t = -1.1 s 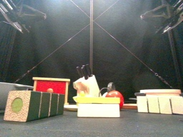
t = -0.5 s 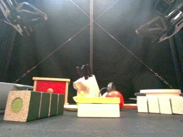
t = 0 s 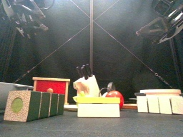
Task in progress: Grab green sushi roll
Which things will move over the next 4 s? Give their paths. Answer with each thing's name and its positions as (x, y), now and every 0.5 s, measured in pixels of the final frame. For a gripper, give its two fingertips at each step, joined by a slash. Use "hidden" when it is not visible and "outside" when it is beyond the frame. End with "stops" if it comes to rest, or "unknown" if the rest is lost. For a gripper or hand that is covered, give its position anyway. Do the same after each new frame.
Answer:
left gripper: (45, 30)/(48, 29) (50, 39)/(52, 38) (43, 54)/(46, 53) (37, 63)/(45, 56) (30, 76)/(44, 68) (28, 89)/(46, 83) (27, 98)/(43, 95) (23, 105)/(39, 105) (19, 110)/(35, 113)
right gripper: (136, 33)/(138, 35) (136, 33)/(138, 35) (136, 35)/(138, 38) (137, 38)/(139, 40) (138, 37)/(140, 40) (138, 37)/(140, 40) (138, 38)/(140, 40) (139, 39)/(140, 42) (139, 40)/(141, 43)

